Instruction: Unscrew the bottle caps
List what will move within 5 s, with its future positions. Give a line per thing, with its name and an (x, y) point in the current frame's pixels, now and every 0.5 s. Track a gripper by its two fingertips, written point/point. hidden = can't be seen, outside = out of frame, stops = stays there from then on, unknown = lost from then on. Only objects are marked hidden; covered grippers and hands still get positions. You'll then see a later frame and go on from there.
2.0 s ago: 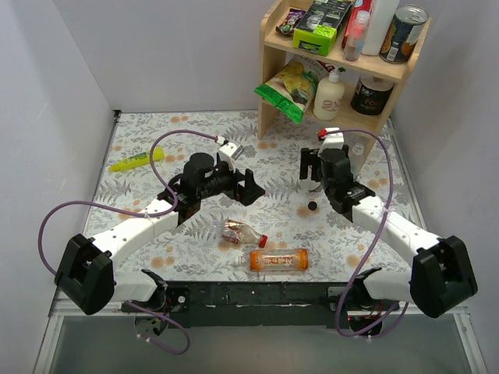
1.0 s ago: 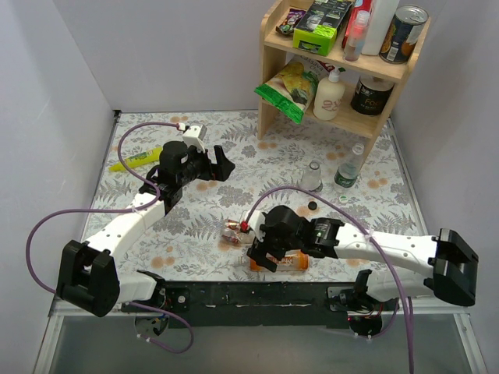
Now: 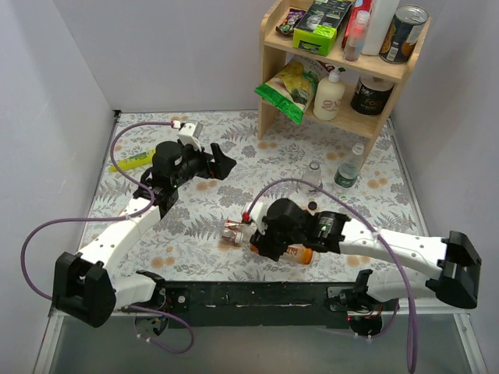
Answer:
orange drink bottle: (281, 249) (283, 192) (268, 174) (257, 177) (255, 180) (261, 186) (266, 192) (266, 198) (266, 204) (265, 210) (263, 217)
white bottle cap: (243, 241) (266, 156) (255, 134) (246, 136) (247, 139) (259, 145) (268, 153) (270, 158) (272, 164) (272, 171) (273, 178)
robot's left gripper: (214, 156)/(236, 161) (239, 162)/(248, 175) (258, 180)/(261, 194) (259, 181)/(263, 194) (260, 184)/(261, 190) (263, 188)/(265, 195) (271, 202)/(273, 210) (272, 205)/(274, 213) (272, 200)/(277, 220) (278, 204)/(279, 213) (277, 213)/(274, 224)
robot's right gripper: (260, 251)/(266, 236) (270, 180)/(284, 175) (255, 161)/(266, 157) (247, 163)/(257, 159) (245, 165)/(254, 160) (271, 157)/(288, 153) (264, 159)/(281, 154) (266, 161)/(278, 157) (268, 163)/(276, 160) (270, 165)/(277, 163) (269, 176)/(273, 170)

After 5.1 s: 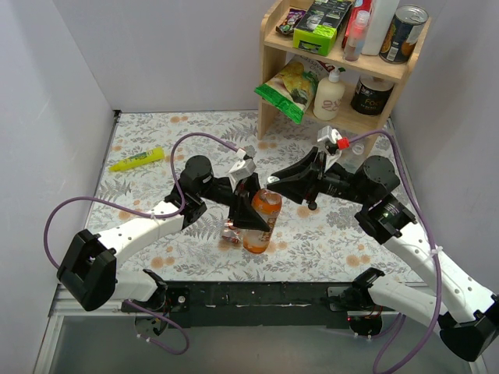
orange drink bottle: (263, 219) (263, 212) (261, 202) (261, 203) (262, 206) (265, 209) (268, 220) (268, 225) (266, 216) (265, 208) (263, 207)
white bottle cap: (273, 180) (274, 174) (271, 164) (272, 164) hidden hidden (280, 183) (281, 187) (280, 179) (277, 170) (276, 169)
robot's left gripper: (276, 218)/(271, 229) (275, 212)/(274, 223) (270, 197)/(275, 206) (269, 198)/(276, 207) (272, 201)/(278, 210) (273, 202)/(278, 212) (281, 220)/(278, 231) (281, 226)/(276, 236) (280, 215)/(279, 225) (271, 202)/(277, 211) (270, 201)/(276, 210)
robot's right gripper: (268, 184)/(270, 177) (272, 188)/(279, 167) (276, 166)/(288, 161) (268, 170)/(280, 166) (266, 168)/(277, 164) (269, 167)/(276, 164) (274, 185)/(275, 177) (275, 190)/(276, 180) (285, 171)/(297, 157) (284, 165)/(292, 160) (275, 170)/(283, 167)

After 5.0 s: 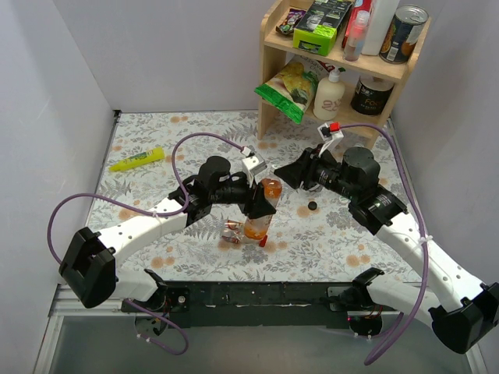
orange drink bottle: (263, 206) (264, 210) (265, 211) (268, 218) (255, 206) (235, 170) (231, 167) (231, 167) (232, 168) (240, 179) (255, 200)
white bottle cap: (276, 169) hidden hidden (282, 175) (291, 171) (297, 168) hidden hidden hidden hidden (276, 207)
robot's left gripper: (271, 202)/(276, 210) (273, 206)/(278, 214) (274, 207)/(279, 216) (280, 219)/(277, 228) (277, 215)/(277, 223) (236, 161)/(245, 167) (235, 162)/(244, 167) (235, 162)/(244, 168) (235, 162)/(244, 168) (246, 174)/(253, 181) (267, 203)/(270, 212)
robot's right gripper: (275, 170)/(283, 167) (271, 171)/(279, 168) (271, 171)/(277, 168) (275, 180)/(275, 173) (284, 166)/(286, 157) (274, 195)/(281, 191) (272, 211)/(280, 209) (271, 212)/(278, 210) (267, 208)/(281, 204) (270, 170)/(289, 165) (269, 160)/(283, 152)

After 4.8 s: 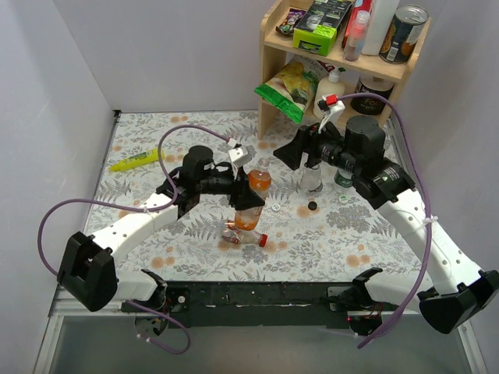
orange drink bottle: (253, 197) (258, 207) (263, 204) (277, 179) (273, 170) stops
robot's left gripper: (262, 193)/(265, 202) (268, 204)/(271, 214) (268, 204)/(273, 217) (230, 163)/(249, 175) (225, 160)/(245, 170) (226, 161)/(246, 171) (227, 162)/(246, 172) (228, 162)/(247, 172) (247, 194)/(260, 217) (244, 218)/(254, 243) (238, 225)/(247, 250)
robot's right gripper: (274, 151)/(291, 143) (268, 175)/(279, 169) (267, 180)/(271, 178) (278, 158)/(286, 154) (268, 155)/(275, 152) (270, 153)/(277, 150) (268, 154)/(283, 149) (263, 154)/(286, 146) (281, 138)/(307, 130) (287, 155)/(312, 145) (291, 157)/(315, 146)

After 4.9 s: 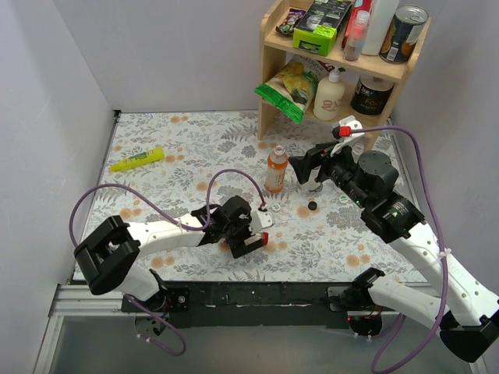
small clear bottle with red label: (244, 234) (246, 234) (258, 211) (261, 198) (260, 196) (257, 196) (255, 207) (254, 214) (258, 206) (257, 190) (257, 191)
red bottle cap: (264, 238) (267, 235) (278, 200) (280, 182) (278, 179) (274, 180) (271, 189) (270, 198) (273, 189) (270, 170) (270, 173)
robot's left gripper: (238, 224)/(248, 250) (242, 229)/(249, 245) (269, 193)/(280, 210) (264, 187)/(276, 201) (264, 187)/(276, 201) (263, 188)/(272, 202) (266, 201)/(266, 215) (267, 214)/(261, 227) (268, 202)/(266, 215) (261, 184)/(267, 195) (260, 185)/(269, 197)
robot's right gripper: (290, 156)/(315, 145) (295, 167)/(315, 158) (281, 173)/(296, 166) (275, 172)/(288, 167) (273, 174)/(281, 171) (270, 176)/(276, 171) (264, 189)/(268, 180) (268, 204)/(266, 191) (269, 197)/(273, 177) (281, 172)/(295, 163) (264, 176)/(278, 171)

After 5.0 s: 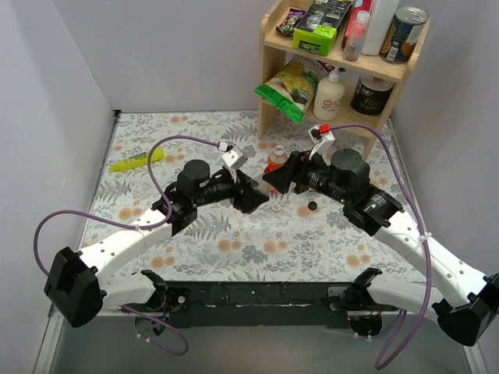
small clear bottle with red label: (257, 191) (258, 192) (259, 192) (261, 213) (261, 207) (261, 200) (260, 194) stops
red bottle cap: (270, 173) (271, 175) (271, 175) (272, 194) (271, 187) (270, 180) (269, 173) (268, 171) (268, 172) (268, 169) hidden
robot's left gripper: (260, 185)/(269, 197) (261, 185)/(271, 197) (263, 188)/(272, 200) (273, 211)/(270, 225) (276, 214)/(271, 228) (274, 211)/(270, 225) (264, 183)/(269, 196) stops
robot's right gripper: (264, 175)/(278, 171) (263, 173)/(276, 170) (266, 174)/(275, 170) (270, 199)/(270, 187) (279, 202)/(275, 189) (279, 199)/(276, 178) (283, 166)/(294, 156) (265, 171)/(277, 166) (262, 170)/(273, 165) (267, 171)/(281, 167) (261, 174)/(274, 169)

